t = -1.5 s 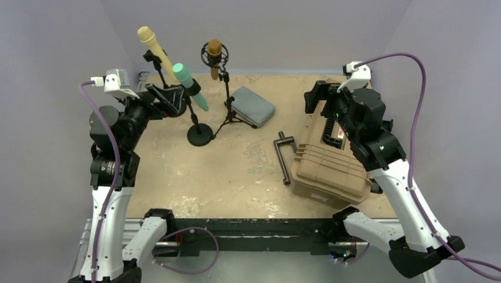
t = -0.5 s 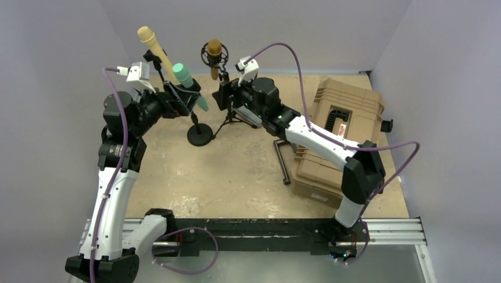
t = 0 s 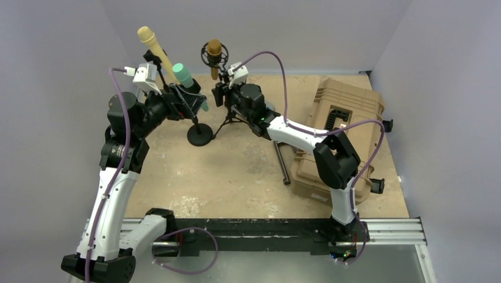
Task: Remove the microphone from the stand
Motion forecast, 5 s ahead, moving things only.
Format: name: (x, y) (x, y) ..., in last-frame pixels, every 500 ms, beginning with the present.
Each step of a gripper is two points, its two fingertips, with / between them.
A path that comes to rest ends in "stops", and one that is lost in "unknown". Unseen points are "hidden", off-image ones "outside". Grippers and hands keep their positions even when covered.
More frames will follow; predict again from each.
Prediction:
gold microphone: (214, 57) (218, 62) (222, 67) (225, 76) (227, 86) (232, 94) (221, 105) (221, 106) (221, 105) (222, 98) (208, 82)
black tripod stand with shock mount: (226, 90) (229, 94) (232, 97) (236, 109) (239, 122) (240, 129) (237, 134) stops
robot's left gripper: (184, 95)/(205, 96) (187, 97)/(208, 98) (187, 98)/(208, 99) (187, 97)/(208, 99) (200, 104)/(220, 110) (201, 104)/(223, 111) (200, 104)/(223, 112) (211, 97)/(234, 106) (217, 97)/(231, 103) (220, 86)/(235, 92) (193, 68)/(210, 75)
robot's right gripper: (213, 90)/(227, 83) (219, 87)/(225, 84) (227, 91)/(229, 90) (235, 113)/(237, 112) (234, 131)/(235, 129) (235, 128)/(237, 127) (232, 136)/(233, 135) stops

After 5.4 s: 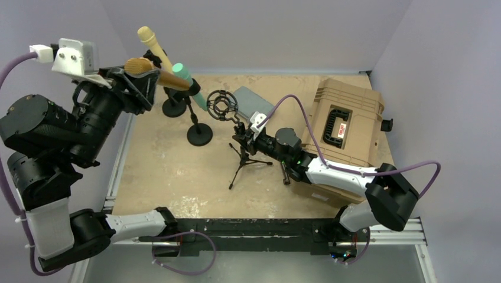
gold microphone: (155, 73) hidden (139, 168) hidden (149, 177) stops
black tripod stand with shock mount: (236, 134) (236, 134) (235, 134) (235, 134) (235, 134) (235, 134) (235, 134) (235, 134) (235, 133) (225, 135) (225, 135)
robot's left gripper: (138, 65)/(158, 69) (131, 110)/(148, 109) (126, 148)/(138, 144) (130, 157)/(142, 154) (137, 160)/(148, 158) (137, 160)/(152, 157) (136, 160)/(154, 156) (128, 152)/(150, 143) (157, 136)/(181, 127) (189, 137)/(208, 137) (202, 140)/(217, 145)
robot's right gripper: (234, 136)/(235, 134) (233, 136)/(235, 134) (232, 135)/(233, 134) (231, 136)/(232, 134) (231, 136)/(232, 134) (231, 136)/(232, 134) (231, 136)/(232, 134) (231, 136)/(232, 134) (230, 134)/(232, 133) (221, 146)/(229, 141) (231, 161)/(245, 150)

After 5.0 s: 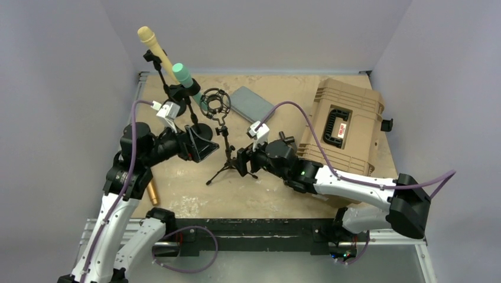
black tripod stand with shock mount: (225, 135) (225, 135) (225, 135) (223, 137) (221, 141) (222, 146) (219, 149) (218, 150) (220, 145) (222, 139) (224, 133)
robot's left gripper: (204, 139)/(218, 144) (217, 133)/(229, 137) (214, 136)/(230, 144) (227, 131)/(236, 136) (232, 145)/(233, 147) (228, 150)/(234, 162) (218, 155)/(227, 171) (211, 152)/(222, 164) (213, 152)/(225, 161) (207, 150)/(221, 158) (203, 146)/(220, 151)
robot's right gripper: (231, 160)/(245, 149) (239, 148)/(248, 141) (233, 153)/(240, 146) (240, 149)/(248, 142) (238, 158)/(244, 151) (233, 161)/(236, 154) (228, 169)/(229, 162) (224, 169)/(224, 165) (223, 166)/(222, 164) (223, 162)/(223, 160) (222, 148)/(224, 146)

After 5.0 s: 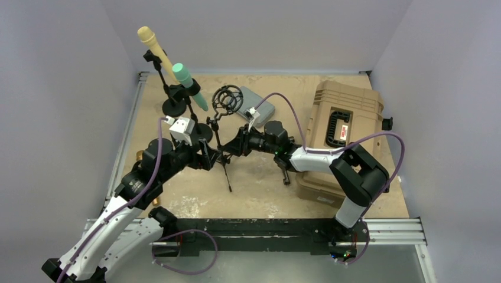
robot's left gripper: (202, 146)/(220, 151) (198, 143)/(218, 148) (201, 140)/(220, 147) (203, 141)/(223, 148) (202, 141)/(222, 147) (197, 138)/(217, 144) stops
robot's right gripper: (222, 148)/(224, 147) (221, 150)/(224, 148) (223, 157)/(227, 154) (221, 155)/(223, 153) (222, 155)/(223, 154) (222, 148)/(223, 146) (222, 147)/(224, 145) (221, 149)/(224, 146) (224, 160)/(229, 157) (224, 148)/(231, 146) (220, 148)/(226, 146)

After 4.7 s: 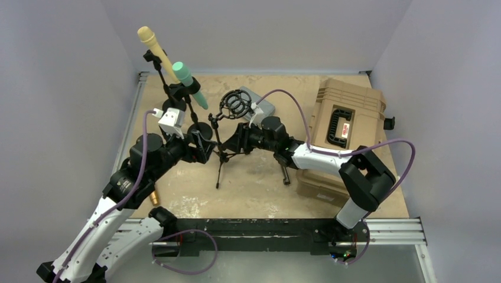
black tripod stand with shock mount: (225, 134) (224, 134) (223, 134) (226, 134) (230, 133) (229, 135) (225, 137) (222, 140) (220, 148) (220, 150) (213, 152)
robot's left gripper: (195, 136)/(216, 142) (194, 136)/(215, 142) (191, 136)/(212, 142) (194, 134)/(215, 139) (196, 131)/(215, 135) (195, 132)/(215, 135) (200, 125)/(219, 128) (211, 127)/(221, 129) (213, 150)/(221, 151) (206, 149)/(224, 151) (214, 150)/(221, 151)
robot's right gripper: (222, 145)/(229, 143) (221, 148)/(225, 147) (218, 148)/(221, 147) (222, 145)/(226, 143) (225, 145)/(229, 142) (229, 153)/(237, 146) (234, 153)/(245, 144) (234, 157)/(243, 150) (234, 158)/(243, 150) stops

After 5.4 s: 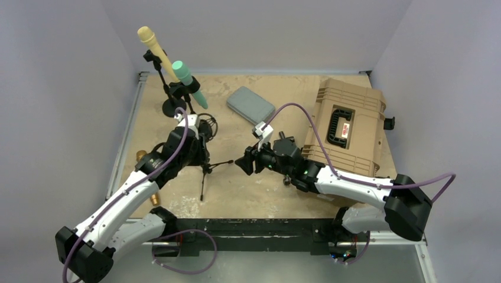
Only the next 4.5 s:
black tripod stand with shock mount: (205, 154) (181, 155) (170, 149) (168, 145) stops
mint green microphone: (189, 83) (189, 83) (189, 83) (189, 83) (189, 83) (193, 87) (204, 97) (215, 106) (224, 114) (228, 119)
black round-base microphone stand: (195, 117) (195, 117) (195, 117) (195, 117) (195, 117) (199, 121) (209, 131) (219, 140) (226, 147) (227, 150)
robot's left gripper: (198, 154)/(207, 154) (174, 154)/(183, 152) (161, 147)/(169, 142) (157, 145)/(177, 134) (159, 108)/(181, 100) (170, 74)/(192, 69) (190, 78)/(202, 77) (203, 97)/(216, 94) (217, 108)/(230, 105) (221, 117)/(244, 121)
robot's right gripper: (235, 161)/(244, 154) (238, 159)/(246, 152) (239, 160)/(248, 152) (240, 161)/(248, 153) (240, 161)/(248, 153) (241, 157)/(250, 149) (243, 155)/(252, 148) (244, 155)/(253, 147) (247, 153)/(256, 145) (248, 148)/(259, 140)

